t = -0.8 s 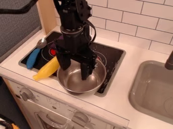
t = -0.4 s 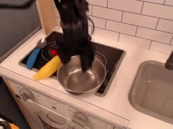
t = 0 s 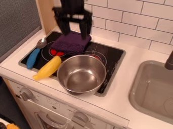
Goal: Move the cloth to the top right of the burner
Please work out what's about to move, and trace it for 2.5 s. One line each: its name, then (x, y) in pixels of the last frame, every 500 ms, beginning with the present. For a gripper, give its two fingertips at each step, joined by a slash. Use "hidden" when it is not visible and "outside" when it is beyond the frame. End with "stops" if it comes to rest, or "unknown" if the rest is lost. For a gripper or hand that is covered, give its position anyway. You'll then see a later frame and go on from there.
purple cloth: (71, 43) (71, 43) (71, 43) (73, 44) (81, 47) (108, 57)
black robot gripper: (66, 35)/(84, 39) (64, 35)/(80, 40) (61, 38)/(75, 43) (62, 42)/(76, 48) (70, 46)/(85, 51) (105, 57)/(121, 64)

